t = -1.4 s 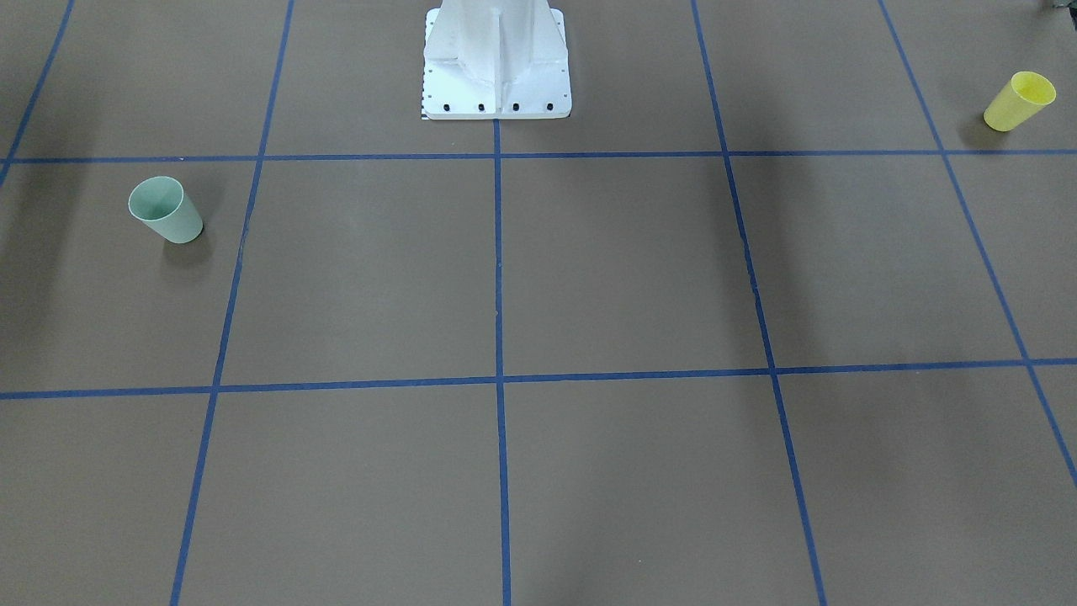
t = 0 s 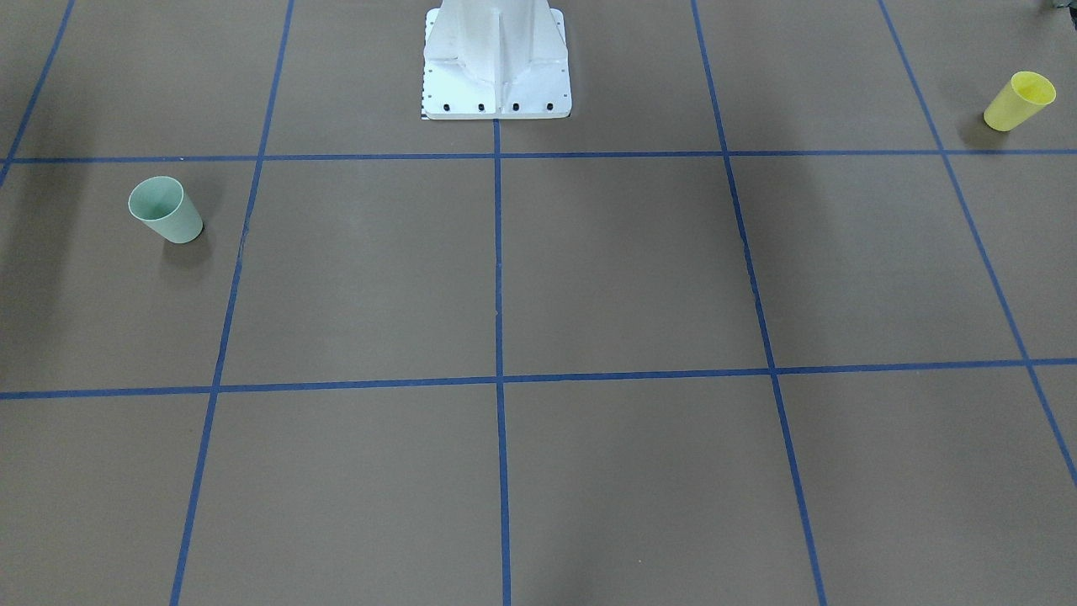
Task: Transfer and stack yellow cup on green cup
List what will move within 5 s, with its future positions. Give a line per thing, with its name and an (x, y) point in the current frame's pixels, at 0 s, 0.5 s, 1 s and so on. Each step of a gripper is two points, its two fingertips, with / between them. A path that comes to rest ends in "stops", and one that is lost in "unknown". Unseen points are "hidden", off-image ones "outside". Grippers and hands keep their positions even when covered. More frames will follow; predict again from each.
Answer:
right gripper: outside outside outside (994, 110)/(1004, 137) (997, 105)/(1008, 130) (1001, 101)/(1012, 124) (1007, 96)/(1019, 118) (1015, 92)/(1027, 114) (1018, 92)/(1031, 112) (1022, 91)/(1035, 112) (1028, 89)/(1043, 113)

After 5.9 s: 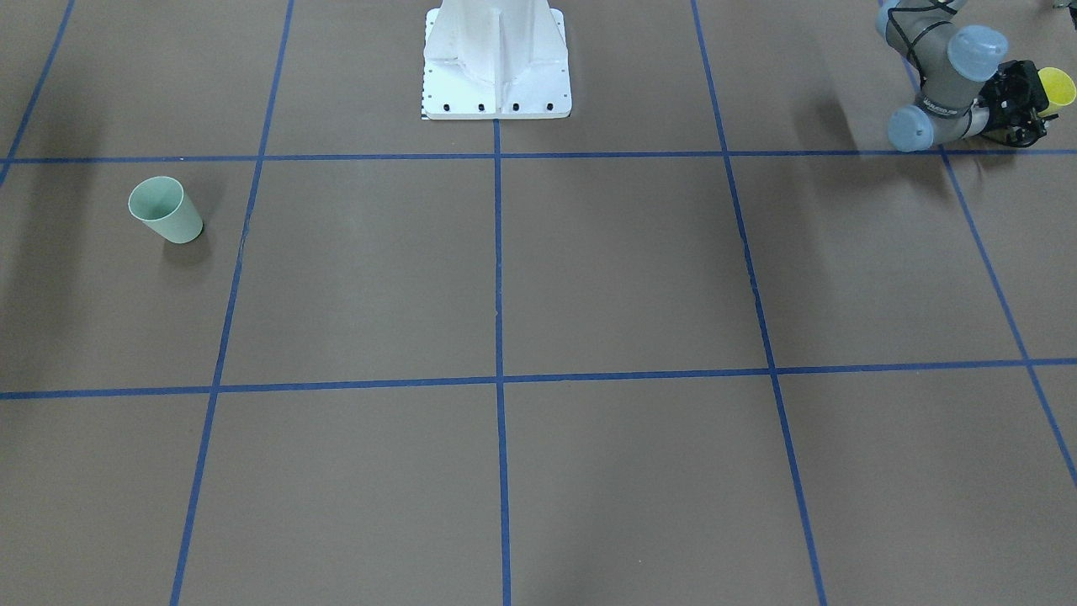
yellow cup: (1042, 96) hidden hidden hidden hidden hidden (826, 320) (676, 276) (612, 245) (567, 212) (522, 179)
left gripper: outside outside outside outside outside outside (205, 297)/(207, 285) (366, 285)/(366, 271) (431, 254)/(431, 239) (469, 225)/(472, 210) (507, 197)/(514, 182)
right gripper: (1038, 88)/(1057, 116) outside outside outside outside outside (797, 308)/(868, 315) (648, 261)/(716, 279) (587, 228)/(646, 252) (545, 192)/(598, 225) (503, 157)/(549, 198)

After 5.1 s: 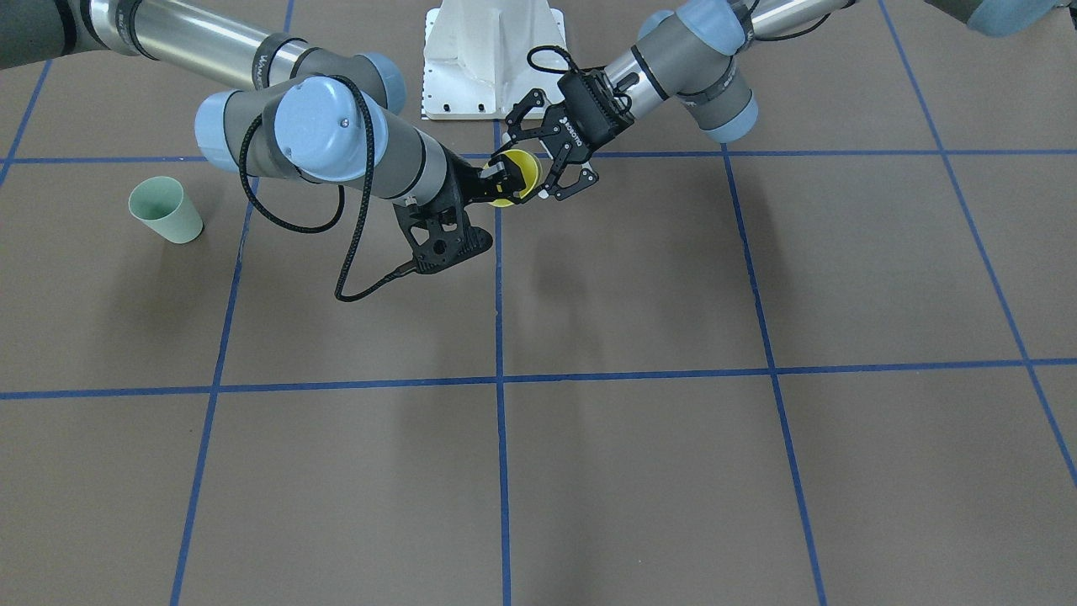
yellow cup: (517, 175) (511, 176) (506, 176) (502, 176) (501, 174) (499, 173) (483, 186) (443, 224) (365, 245) (234, 242) (128, 233)
left gripper: (512, 194)/(518, 178) (504, 192)/(511, 178) (497, 191)/(504, 177) (490, 189)/(497, 177) (483, 188)/(491, 177) (477, 186)/(485, 177) (456, 200)/(465, 192) (411, 237)/(421, 232) (329, 255)/(339, 252) (193, 246)/(204, 242) (83, 233)/(95, 228)
right gripper: (498, 153)/(544, 195) (495, 153)/(539, 196) (491, 153)/(534, 197) (489, 152)/(531, 196) (486, 150)/(529, 195) (484, 148)/(526, 194) (487, 152)/(530, 200) (496, 165)/(543, 217) (577, 193)/(632, 242) (758, 241)/(829, 277) (918, 282)/(1001, 306)

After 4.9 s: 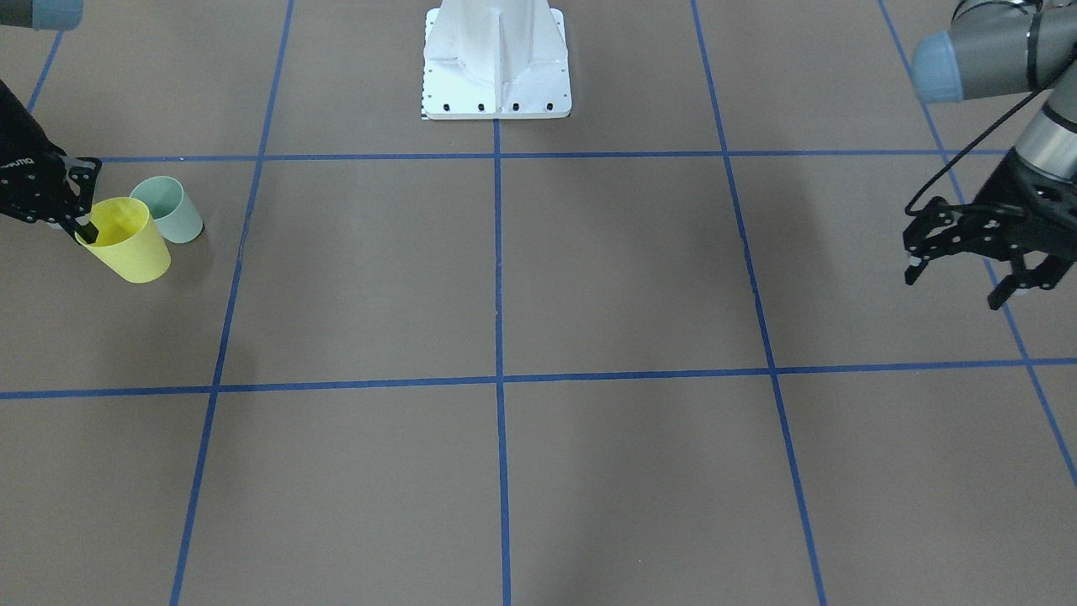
yellow cup: (126, 239) (135, 204) (142, 179) (142, 177) (143, 175) (148, 183) (154, 193) (158, 200) stops
left gripper: (81, 239)/(93, 234) (94, 206)/(105, 201) (103, 183)/(113, 178) (104, 181)/(114, 177) (106, 179)/(116, 175) (101, 182)/(118, 178) (94, 187)/(121, 182) (89, 190)/(123, 185) outside outside outside
right gripper: (909, 281)/(993, 306) (961, 284)/(1043, 306) (996, 287)/(1075, 307) (996, 288)/(1075, 308) (996, 289)/(1075, 309) (997, 291)/(1075, 311) (997, 292)/(1075, 312) (998, 293)/(1075, 313) outside outside outside

